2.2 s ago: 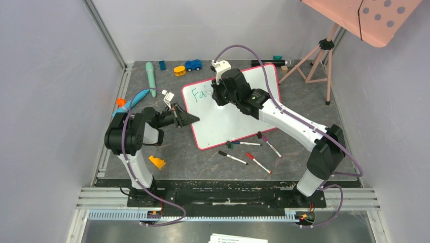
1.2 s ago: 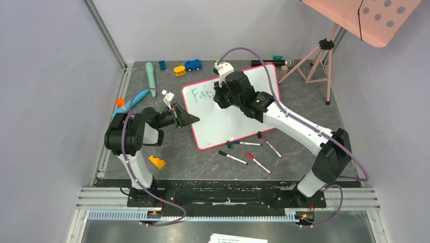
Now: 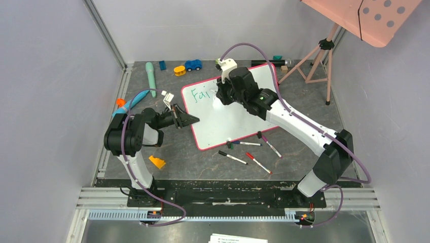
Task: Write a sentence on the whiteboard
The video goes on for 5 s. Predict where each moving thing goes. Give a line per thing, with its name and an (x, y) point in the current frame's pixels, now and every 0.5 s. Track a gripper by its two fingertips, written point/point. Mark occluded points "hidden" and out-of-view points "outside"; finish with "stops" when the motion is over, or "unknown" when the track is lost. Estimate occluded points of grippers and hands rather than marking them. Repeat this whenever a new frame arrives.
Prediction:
robot's right gripper: (218, 93)/(219, 93) (218, 94)/(218, 93) (218, 93)/(219, 92) (220, 91)/(220, 91) (220, 89)/(221, 89) (217, 86)/(218, 85) (218, 90)/(219, 89) (222, 98)/(223, 97) (223, 97)/(224, 96) (223, 92)/(224, 92) (223, 85)/(224, 85)

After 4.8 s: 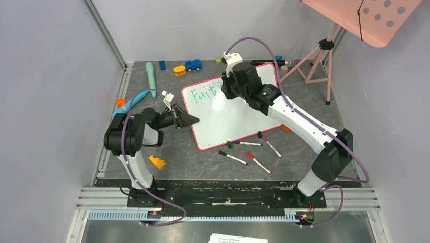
green-ink marker: (224, 89) (223, 87) (223, 89) (226, 97) (226, 98) (224, 94) (224, 92) (227, 93) (230, 96) (232, 95) (237, 91)
robot's right gripper: (223, 88)/(224, 87) (222, 86)/(223, 86) (222, 88)/(223, 87) (226, 97)/(227, 96) (227, 99)/(227, 98) (224, 94)/(225, 93) (224, 92)/(225, 92) (225, 92)/(226, 91) (230, 97)/(231, 96) (231, 94)/(232, 94) (235, 89)/(236, 89)

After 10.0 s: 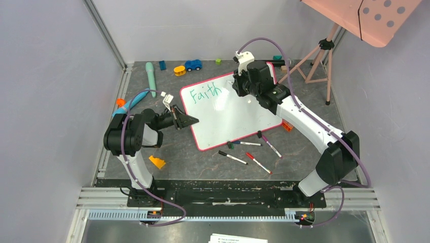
green-ink marker: (234, 86) (234, 86) (234, 85) (237, 86) (238, 89) (237, 91) (237, 94) (238, 95) (238, 88) stops
robot's right gripper: (235, 85)/(236, 84) (235, 84)/(236, 84) (235, 85)/(236, 84) (236, 84)/(237, 83) (238, 89)/(238, 88) (236, 91)/(237, 90) (238, 95)/(238, 94) (238, 94)/(238, 94) (238, 84)/(239, 83) stops

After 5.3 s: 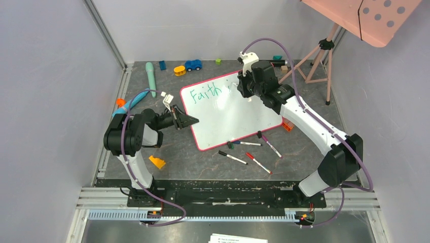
green-ink marker: (239, 87) (240, 91) (240, 91) (239, 87) (240, 86) (241, 88) (244, 95) (246, 102) (245, 109) (240, 115) (240, 116)
robot's right gripper: (240, 87)/(240, 86) (242, 93)/(242, 93) (241, 92)/(241, 91) (239, 88)/(240, 87) (240, 86)/(241, 86) (242, 88)/(243, 88) (244, 91)/(245, 91) (247, 92)/(248, 91) (240, 117)/(241, 116) (236, 119)/(237, 119) (239, 116)/(240, 116)

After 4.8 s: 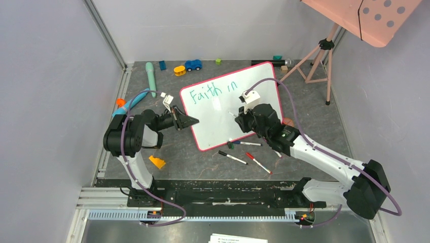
green-ink marker: (237, 118) (244, 115) (239, 116) (233, 118) (230, 117) (229, 113) (223, 111) (214, 113) (212, 113) stops
robot's right gripper: (236, 118)/(237, 118) (242, 115)/(243, 114) (238, 116)/(238, 116) (231, 119)/(232, 119) (229, 117)/(229, 116) (228, 113)/(229, 113) (223, 111)/(223, 111) (214, 117)/(214, 116) stops

